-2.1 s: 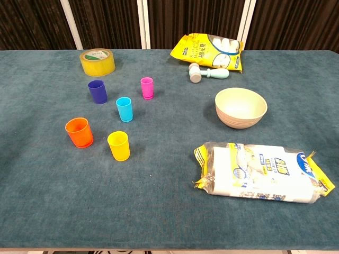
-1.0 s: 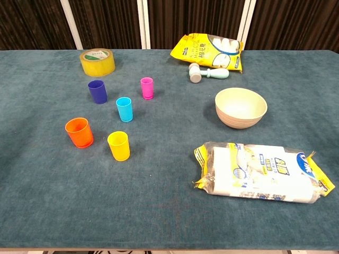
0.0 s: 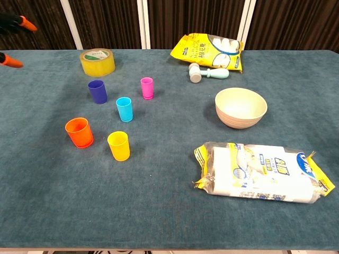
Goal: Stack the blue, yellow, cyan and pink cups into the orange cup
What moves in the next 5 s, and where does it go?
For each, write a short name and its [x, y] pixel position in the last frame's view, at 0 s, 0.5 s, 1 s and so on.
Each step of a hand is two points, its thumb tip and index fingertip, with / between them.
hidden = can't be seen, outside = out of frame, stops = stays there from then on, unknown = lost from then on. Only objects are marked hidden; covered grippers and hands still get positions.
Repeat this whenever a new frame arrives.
dark blue cup: [98, 92] [98, 92] [98, 92] [99, 91] [101, 90] [100, 85] [95, 73] [84, 76] [73, 98] [76, 111] [78, 117]
five-fingered robot hand: [22, 66]/[36, 30] [64, 92]/[74, 62] [84, 91]/[91, 68] [94, 92]/[100, 76] [101, 95]/[105, 82] [103, 90]/[107, 80] [97, 79]/[103, 69] [84, 82]/[95, 72] [72, 105]/[85, 94] [75, 118]/[88, 107] [76, 125]/[92, 114]

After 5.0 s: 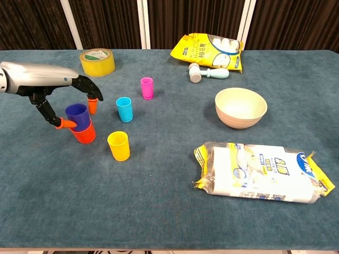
dark blue cup: [78, 117] [82, 127] stops
yellow cup: [119, 146] [119, 146] [119, 146] [119, 146] [119, 146] [120, 146] [119, 144] [101, 106] [82, 92] [72, 99] [76, 109]
five-fingered robot hand: [76, 125]/[92, 114] [77, 121]/[112, 86] [102, 129]/[137, 97] [105, 143]/[136, 120] [105, 147]/[124, 133] [112, 146]/[126, 134] [112, 143]/[126, 132] [93, 105]/[106, 94] [73, 91]/[86, 79] [63, 98]/[76, 86] [67, 108]/[81, 97]

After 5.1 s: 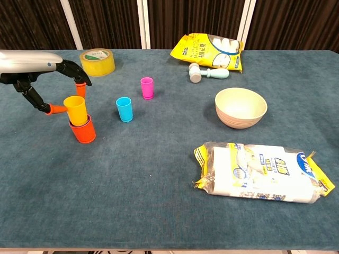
yellow cup: [76, 111] [82, 126] stops
cyan cup: [124, 110] [124, 110] [124, 110] [124, 110] [124, 110] [124, 110] [124, 107] [115, 93] [85, 88] [72, 103] [79, 121]
five-fingered robot hand: [67, 110]/[82, 99] [72, 105]/[99, 82] [94, 96]/[117, 73] [111, 106]/[130, 87] [115, 111]/[129, 97] [116, 111]/[128, 99] [119, 109]/[128, 98] [109, 94]/[119, 83] [77, 90]/[90, 78] [64, 104]/[78, 93] [65, 116]/[88, 97]

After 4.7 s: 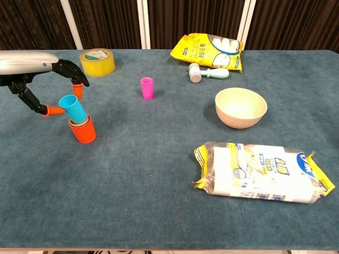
cyan cup: [73, 109] [81, 125] stops
pink cup: [147, 88] [147, 88] [147, 88] [147, 88] [147, 88] [147, 88] [147, 88] [146, 88] [143, 88] [145, 80] [137, 64]
five-fingered robot hand: [65, 111]/[78, 99] [71, 111]/[96, 90] [95, 80]/[115, 54] [119, 75]/[133, 48] [135, 86]/[146, 64] [141, 92]/[150, 77] [145, 94]/[153, 82] [145, 95]/[152, 84] [143, 94]/[148, 85] [145, 85]/[150, 77] [136, 69]/[144, 62]

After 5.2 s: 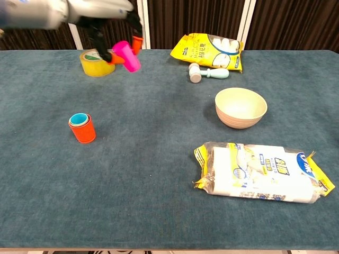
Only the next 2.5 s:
pink cup: [127, 56] [58, 80] [65, 98] [74, 108] [78, 116] [81, 125]
five-fingered robot hand: [123, 61]/[135, 55] [55, 84]/[69, 78] [61, 102]/[74, 97] [71, 112]/[83, 107] [71, 117]/[90, 107] [67, 120]/[97, 103]

